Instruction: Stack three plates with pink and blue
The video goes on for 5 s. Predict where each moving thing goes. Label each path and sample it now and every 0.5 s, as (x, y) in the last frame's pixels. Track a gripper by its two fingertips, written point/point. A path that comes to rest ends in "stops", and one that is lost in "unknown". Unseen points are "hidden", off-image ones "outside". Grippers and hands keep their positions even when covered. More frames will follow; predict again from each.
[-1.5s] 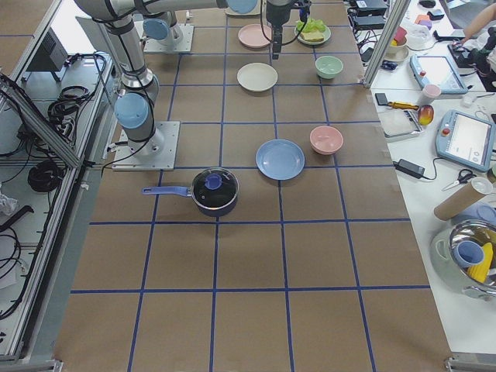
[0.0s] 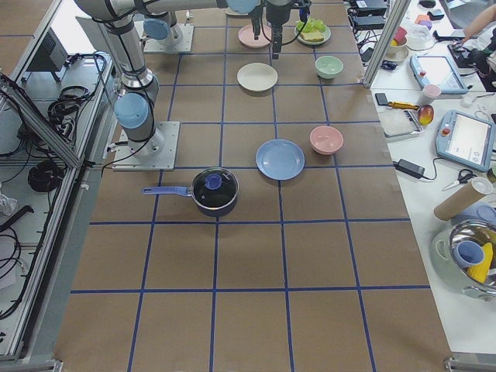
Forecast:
pink plate: (255, 36) (255, 36) (255, 36) (255, 36) (256, 35) (258, 35) (261, 34) (267, 32) (273, 32) (274, 38) (272, 45)
robot's left gripper: (255, 31)/(257, 38) (259, 36)/(260, 42) (262, 39)/(263, 44) (262, 41)/(263, 45) (262, 42)/(262, 45) (262, 43)/(262, 44) (263, 43)/(263, 43) (267, 42)/(267, 42) (272, 43)/(272, 44) (275, 50)/(275, 51) (274, 58)/(274, 59)

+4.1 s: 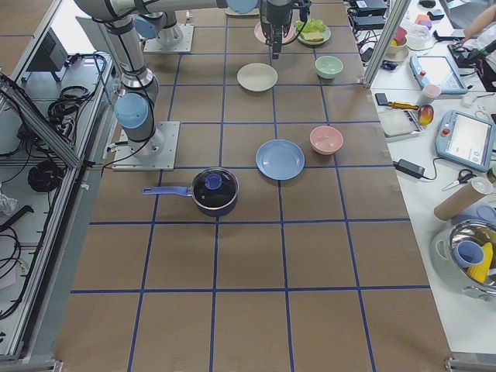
pink plate: (274, 32) (273, 40) (271, 46) (266, 52) (259, 61) (259, 66) (258, 70) stops
robot's left gripper: (273, 45)/(273, 45) (275, 53)/(275, 53) (273, 59)/(273, 59) (269, 65)/(269, 66) (264, 74)/(264, 75) (263, 78)/(264, 78) (265, 82)/(266, 83) stops

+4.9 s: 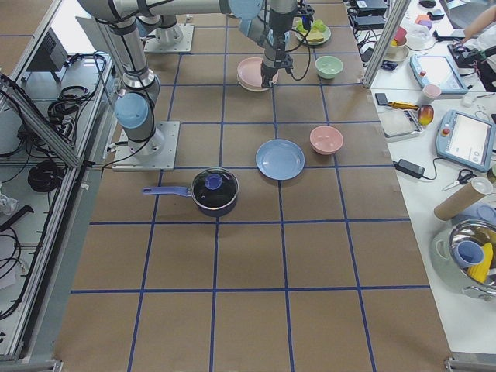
blue plate: (280, 159) (280, 159) (280, 159) (280, 159) (280, 159) (280, 159) (280, 159) (278, 159) (277, 158) (277, 141) (277, 117)
robot's left gripper: (264, 85)/(264, 85) (263, 79)/(265, 86) (262, 63)/(266, 79) (268, 44)/(272, 60) (273, 26)/(277, 41) (275, 8)/(277, 23) outside/(277, 6) outside outside outside outside
robot's right gripper: (276, 50)/(277, 66) (276, 52)/(277, 68) (279, 67)/(281, 84) (288, 101)/(293, 120) (295, 140)/(302, 160) (293, 164)/(302, 184) (288, 172)/(294, 187) (286, 176)/(289, 185) (286, 178)/(286, 178) (284, 163)/(284, 164) (284, 142)/(284, 142)

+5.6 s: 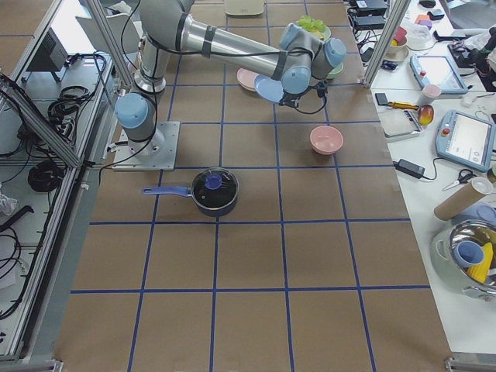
blue plate: (277, 88) (273, 74) (270, 66) (265, 70) (260, 73) stops
robot's right gripper: (281, 105)/(281, 106) (277, 82)/(277, 83) (271, 78)/(271, 78) (263, 81)/(263, 82) (262, 82)/(262, 83) (263, 80)/(265, 86) (275, 67)/(279, 81) (290, 49)/(293, 63) (291, 41)/(294, 56) (282, 49)/(286, 64) (282, 51)/(285, 67)

